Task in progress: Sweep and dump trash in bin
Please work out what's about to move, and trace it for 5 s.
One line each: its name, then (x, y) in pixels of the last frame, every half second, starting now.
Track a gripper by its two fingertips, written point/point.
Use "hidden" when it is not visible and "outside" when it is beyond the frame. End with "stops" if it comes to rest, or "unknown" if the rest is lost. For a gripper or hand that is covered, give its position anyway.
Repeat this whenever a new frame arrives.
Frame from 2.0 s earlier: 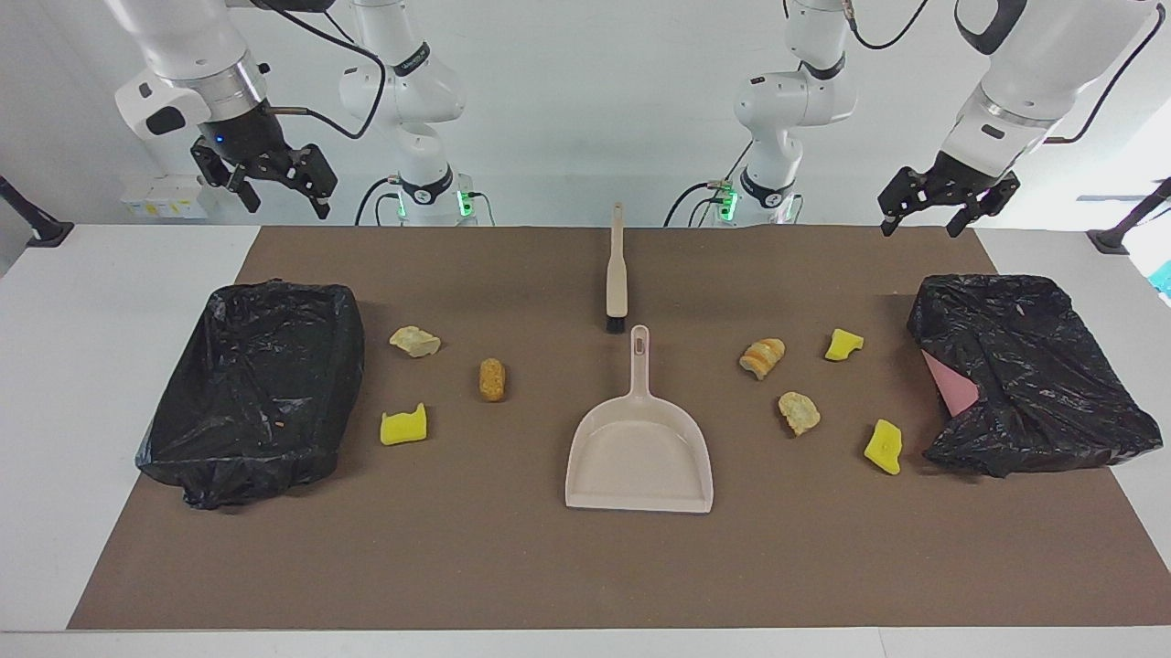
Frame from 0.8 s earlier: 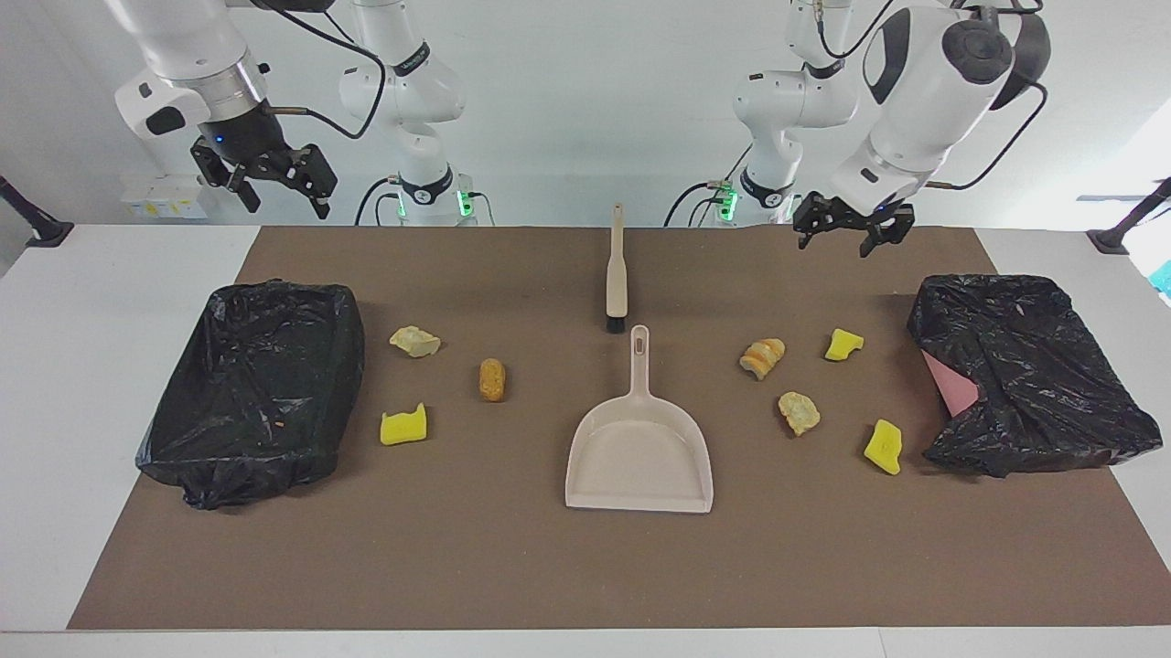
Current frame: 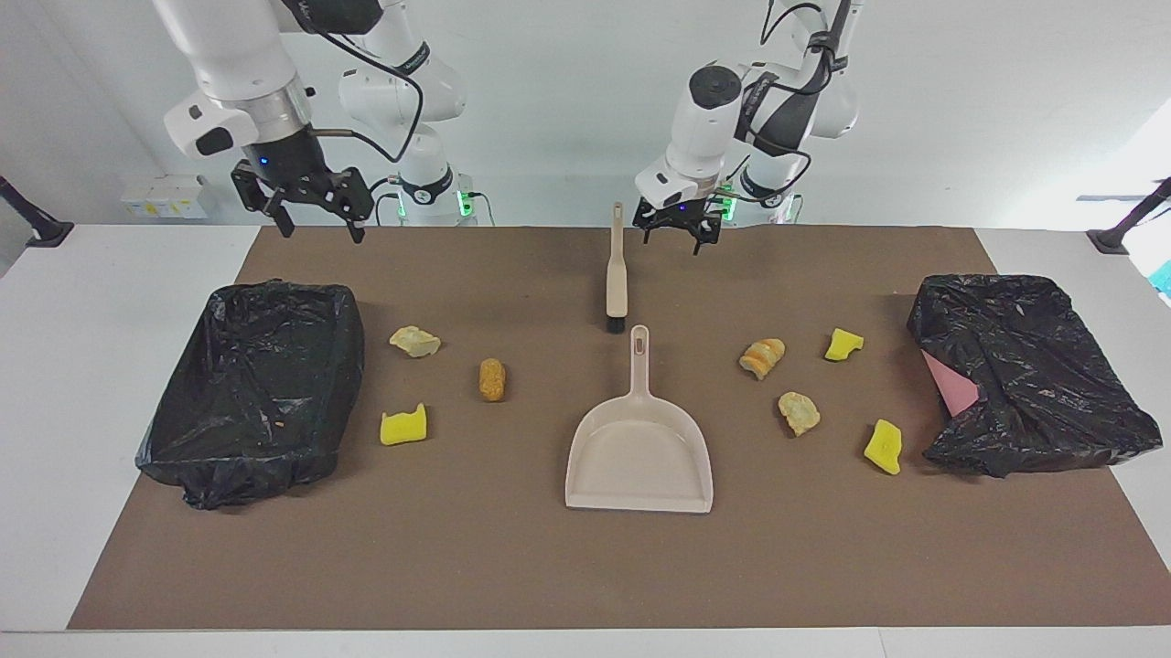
beige hand brush: (617, 274) (617, 274) (617, 274) (649, 283) (724, 291) (799, 287) (826, 289) (813, 309) (802, 320) (849, 344) (906, 383)
beige dustpan: (639, 440) (639, 440) (639, 440) (639, 440) (639, 440) (639, 440) (639, 440) (641, 441) (648, 443) (633, 437) (601, 410)
small yellow sponge piece: (843, 344) (843, 344) (843, 344) (843, 344) (843, 344) (843, 344) (837, 351) (818, 370) (803, 385) stops
robot's left gripper: (650, 242)/(695, 252) (595, 243)/(637, 252) (602, 247)/(625, 251) (631, 256)/(643, 257) (708, 262)/(720, 260) (775, 259)/(786, 252) (794, 268)/(803, 261) (773, 284)/(784, 281) (759, 292)/(771, 290) (820, 311)/(833, 309) (879, 355)/(892, 354)
robot's right gripper: (290, 231)/(355, 237) (404, 282)/(465, 290) (494, 312)/(551, 321) (550, 341)/(604, 347) (582, 364)/(635, 369) (615, 360)/(668, 362) (611, 361)/(658, 364) (624, 366)/(641, 367) (620, 368)/(637, 367) (569, 365)/(584, 357) (519, 366)/(529, 352)

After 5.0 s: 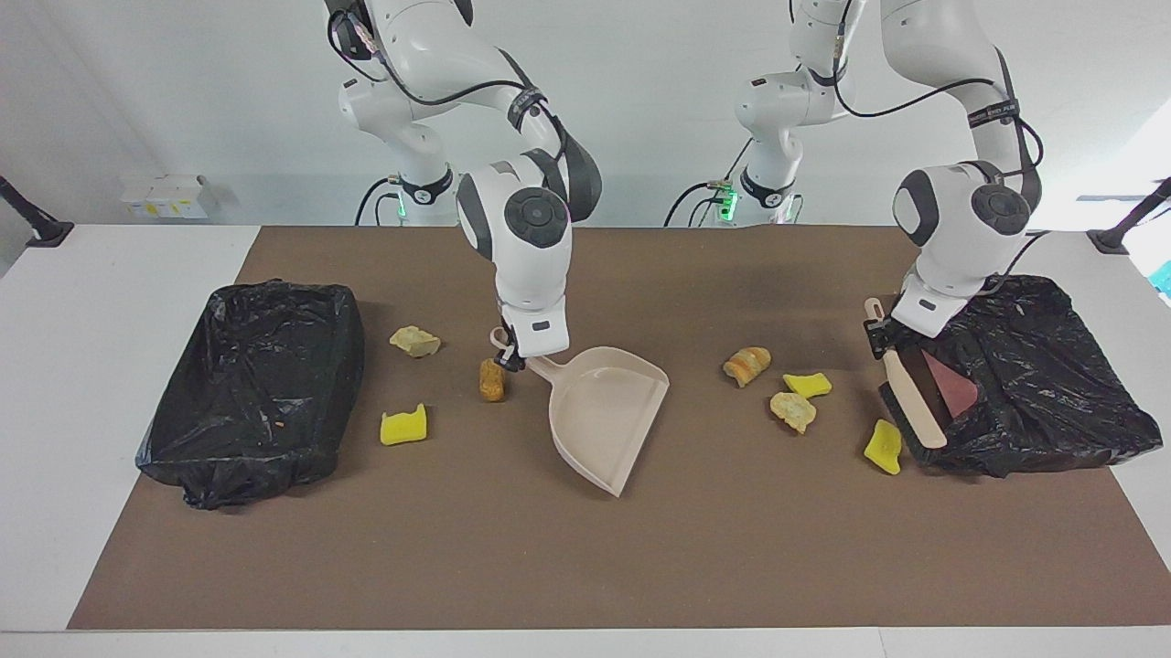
beige hand brush: (908, 384) (859, 389) (799, 366) (717, 349) (659, 335) (640, 321) (652, 291) (659, 284) (633, 310) (595, 329) (641, 331)
beige dustpan: (600, 409) (580, 391) (571, 373) (568, 368) (566, 368) (564, 370) stops
striped croissant piece: (747, 366) (747, 366) (736, 361) (681, 339) (649, 324) (648, 321) (645, 321) (642, 324) (608, 336) (573, 362) (578, 366)
small yellow sponge piece: (807, 384) (807, 384) (762, 375) (683, 365) (622, 353) (591, 347) (580, 347) (579, 348) (566, 347) (544, 362) (543, 362)
pale bread piece: (792, 411) (792, 411) (760, 404) (679, 392) (611, 380) (576, 373) (564, 372) (562, 374) (557, 377) (547, 389) (547, 389)
yellow sponge piece: (884, 446) (850, 442) (793, 419) (707, 401) (640, 389) (606, 388) (592, 389) (590, 390) (588, 391) (582, 406) (580, 406)
robot's left gripper: (879, 355)/(892, 354) (840, 356)/(853, 356) (776, 334)/(788, 332) (707, 320)/(719, 320) (622, 303)/(634, 305) (606, 293)/(618, 294) (629, 269)/(640, 263) (628, 256)/(637, 250) (615, 287)/(626, 285) (576, 301)/(588, 301) (620, 302)/(631, 301)
robot's right gripper: (518, 366)/(528, 352) (500, 368)/(506, 353) (492, 362)/(494, 346) (489, 363)/(491, 348) (489, 365)/(490, 349) (485, 367)/(486, 352) stops

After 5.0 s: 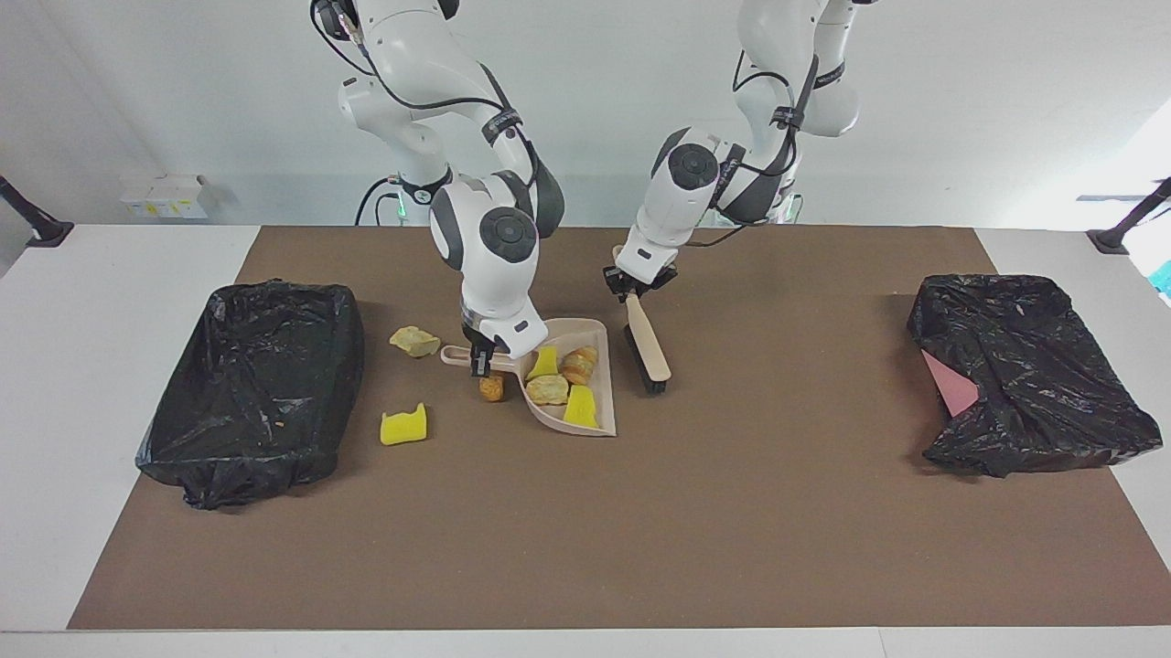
beige hand brush: (642, 331) (630, 273) stops
beige dustpan: (556, 373) (533, 380) (446, 371) (343, 343) (259, 327) (214, 329) (203, 331) (184, 333) (161, 329) (159, 329) (213, 329)
striped croissant piece: (578, 366) (558, 371) (477, 360) (379, 332) (298, 317) (275, 324) (318, 334) stops
small yellow sponge piece: (543, 362) (522, 367) (438, 353) (341, 326) (258, 309) (233, 313) (258, 315) (267, 325) (262, 322) (262, 322) hidden
pale bread piece: (547, 389) (522, 395) (430, 381) (326, 352) (244, 336) (227, 340) (282, 348) (281, 360) (274, 366) (274, 366) hidden
yellow sponge piece: (580, 406) (555, 415) (463, 404) (358, 374) (279, 359) (258, 368) (293, 384) (285, 393) stops
robot's left gripper: (620, 302)/(632, 300) (612, 251)/(624, 249) (614, 243)/(627, 242) (618, 265)/(660, 259) (676, 301)/(723, 298) (771, 303)/(824, 305) (838, 283)/(894, 285) (855, 275)/(914, 277) (854, 272)/(914, 275) (868, 258)/(929, 261) (882, 252)/(946, 254)
robot's right gripper: (477, 372)/(479, 356) (454, 372)/(457, 356) (353, 355)/(360, 340) (233, 326)/(242, 310) (144, 310)/(153, 295) (98, 315)/(104, 297) (96, 305)/(102, 287) (74, 297)/(79, 278) (50, 288)/(56, 268) (49, 288)/(54, 268) (96, 285)/(104, 266)

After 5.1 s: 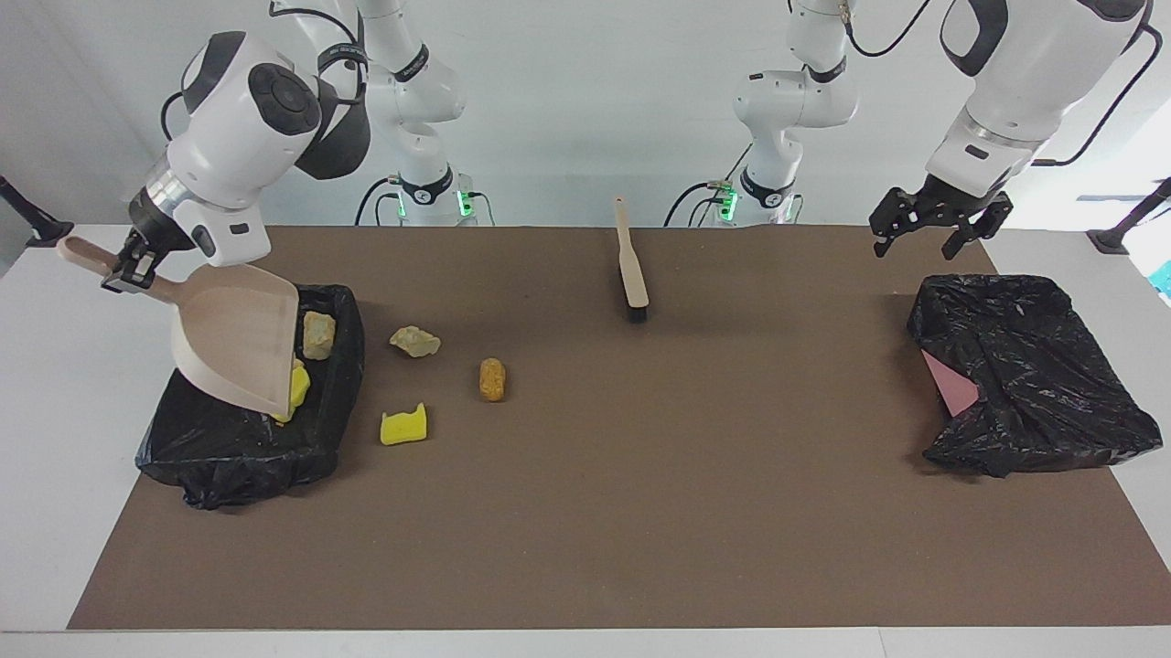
beige dustpan: (221, 329) (327, 363) (430, 394) (521, 419) (592, 441) (638, 450) (651, 445) stops
robot's left gripper: (883, 252)/(946, 253) (885, 250)/(948, 251) (885, 250)/(949, 251) (885, 250)/(949, 251) (886, 249)/(949, 250) (882, 249)/(946, 251) (877, 249)/(942, 251) (871, 249)/(936, 252) (864, 260)/(927, 265) (824, 298)/(886, 306) (733, 340)/(792, 346)
robot's right gripper: (113, 286)/(122, 267) (226, 306)/(239, 291) (354, 311)/(373, 303) (485, 324)/(505, 321) (570, 357)/(589, 356) (629, 366)/(647, 366) (640, 363)/(658, 363) (630, 363)/(659, 362) (623, 313)/(665, 311) (613, 246)/(649, 241) (607, 224)/(639, 219)

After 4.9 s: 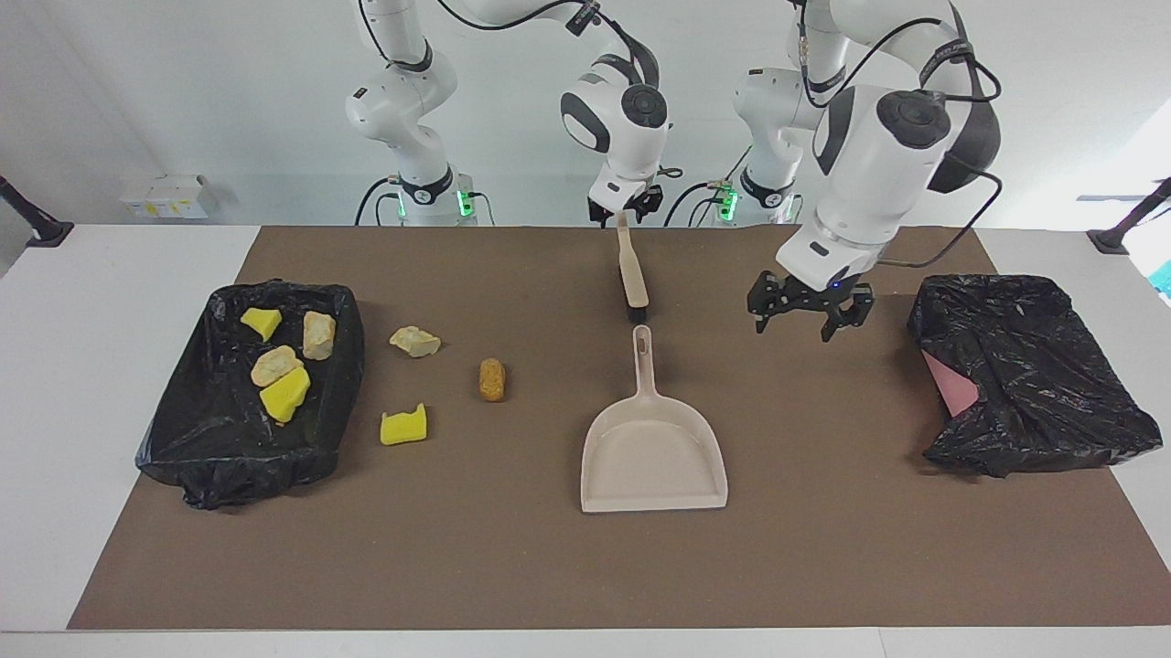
beige hand brush: (631, 267) (631, 267) (628, 263) (584, 246) (503, 256) (420, 272) (408, 304) (432, 333) (493, 330) (514, 327) (488, 352)
beige dustpan: (651, 442) (651, 442) (651, 442) (650, 444) (642, 434) (633, 421) (613, 382) (596, 359) (579, 355) (572, 358) (579, 366)
pale yellow crumpled scrap: (415, 340) (415, 340) (415, 340) (415, 340) (415, 340) (415, 340) (425, 345) (450, 349) (511, 344) (537, 347) (541, 353)
brown nugget: (492, 378) (492, 378) (492, 378) (492, 378) (492, 378) (492, 378) (492, 378) (492, 378) (511, 385) (527, 403) (538, 415)
robot's left gripper: (764, 329)/(824, 336) (656, 364)/(709, 368) (624, 362)/(673, 365) (640, 375)/(659, 376) (657, 373)/(674, 376) (673, 357)/(688, 366) (677, 335)/(686, 347) (655, 321)/(661, 333) (636, 319)/(641, 331) (632, 327)/(637, 339) (641, 336)/(647, 348)
robot's right gripper: (604, 226)/(637, 221) (609, 225)/(636, 221) (617, 222)/(628, 222) (585, 203)/(597, 205) (496, 200)/(508, 204) (427, 224)/(438, 229) (418, 252)/(430, 256) (441, 280)/(454, 283) (497, 278)/(509, 279) (511, 271)/(524, 271) (468, 291)/(482, 288)

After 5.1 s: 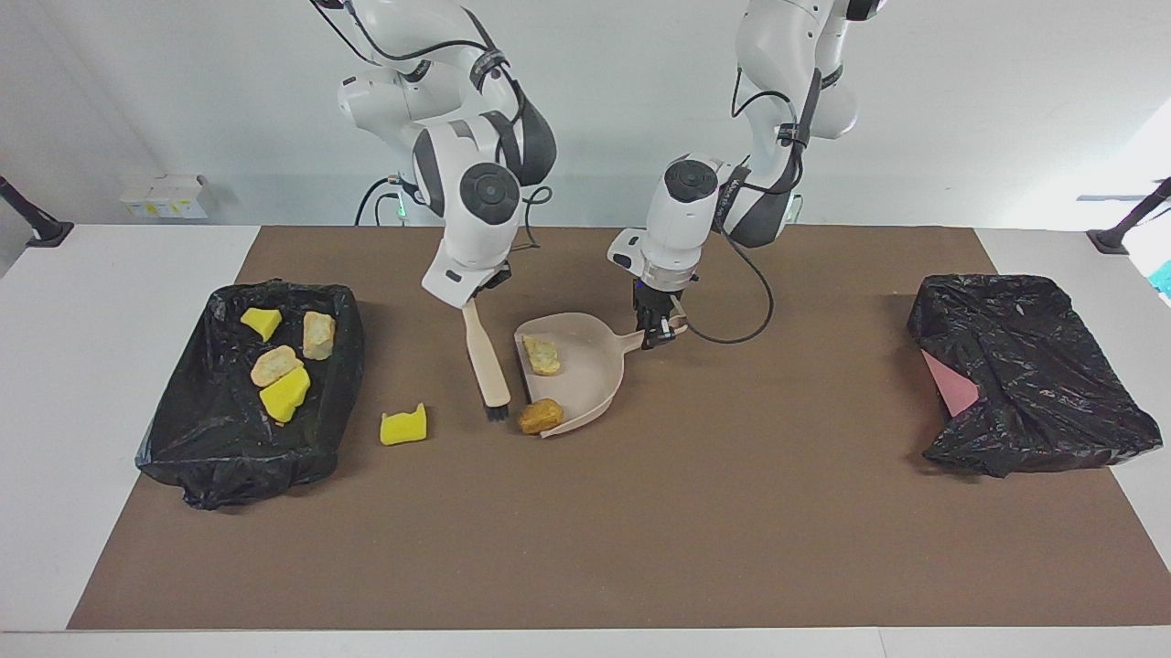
beige hand brush: (483, 356) (380, 392) (365, 412) (432, 397) (519, 369) (521, 339) (522, 319) (527, 304) (531, 287) (540, 283) (542, 285)
beige dustpan: (580, 367) (585, 371) (585, 360) (582, 353) (577, 356) (579, 364) (608, 377) (660, 377) (721, 364) (821, 362) (935, 337)
pale yellow crumpled scrap: (542, 355) (545, 360) (547, 348) (545, 342) (542, 343) (548, 348) (573, 359) (621, 354) (673, 336) (772, 336) (884, 315)
brown nugget: (540, 417) (545, 420) (545, 410) (545, 404) (588, 385) (594, 388) (623, 406) (678, 410) (741, 398) (843, 398) (958, 372)
notched yellow sponge piece: (403, 426) (403, 426) (403, 426) (463, 410) (554, 380) (561, 381) (588, 395) (641, 394) (699, 380) (799, 378) (915, 353)
robot's left gripper: (641, 336)/(647, 349) (646, 339)/(652, 351) (647, 328)/(652, 341) (641, 313)/(647, 326) (639, 320)/(645, 332) (638, 328)/(643, 341) (675, 351)/(680, 365) (715, 360)/(722, 374) (795, 332)/(804, 347) (901, 332)/(911, 348) (1016, 305)/(1028, 320)
robot's right gripper: (454, 297)/(468, 295) (368, 326)/(383, 326) (368, 346)/(382, 348) (416, 335)/(430, 335) (489, 310)/(502, 308) (495, 280)/(508, 277) (494, 255)/(508, 252) (498, 247)/(512, 243) (501, 229)/(514, 226) (510, 225)/(523, 222) (511, 227)/(525, 224)

